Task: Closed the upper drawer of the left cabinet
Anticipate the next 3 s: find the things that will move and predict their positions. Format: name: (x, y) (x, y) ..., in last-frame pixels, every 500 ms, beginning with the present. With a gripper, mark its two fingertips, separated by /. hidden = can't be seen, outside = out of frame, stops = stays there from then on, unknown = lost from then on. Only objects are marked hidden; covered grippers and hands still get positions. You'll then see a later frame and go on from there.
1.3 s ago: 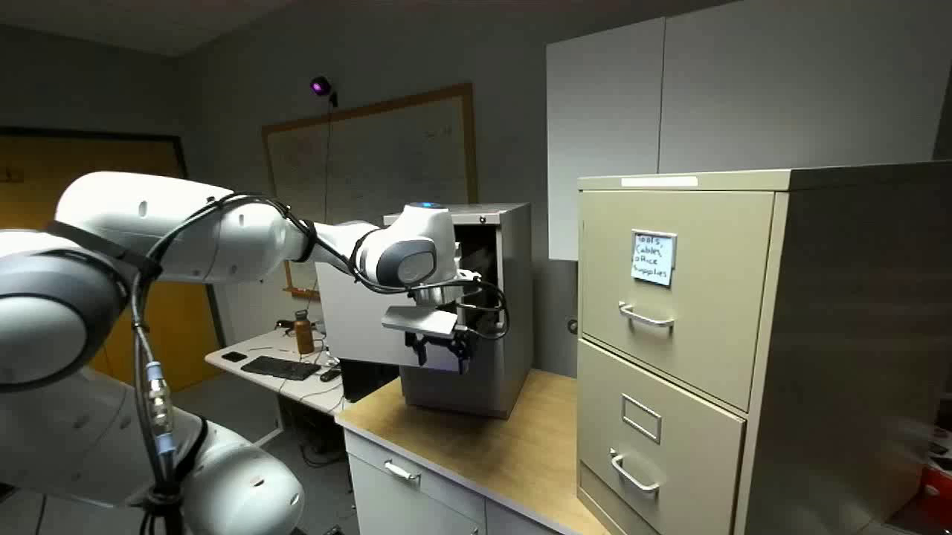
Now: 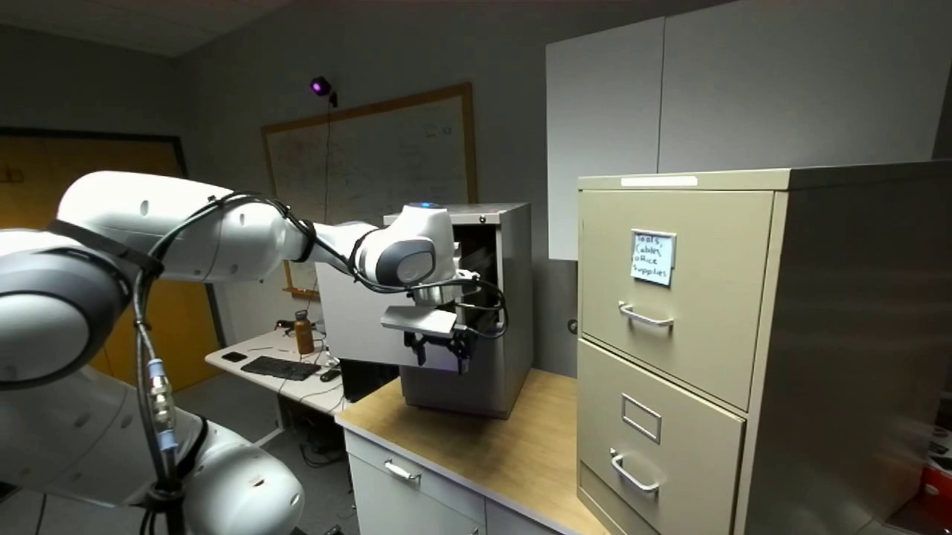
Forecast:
gray metal cabinet drawer: (403, 303) (403, 303) (403, 303) (407, 300) (416, 292) (427, 286) (437, 280)
gripper: (461, 372)/(424, 365) (452, 355)/(416, 352) (431, 335)/(413, 334) (415, 316)/(415, 316) (421, 286)/(421, 286) (436, 267)/(435, 267) (449, 253)/(449, 253)

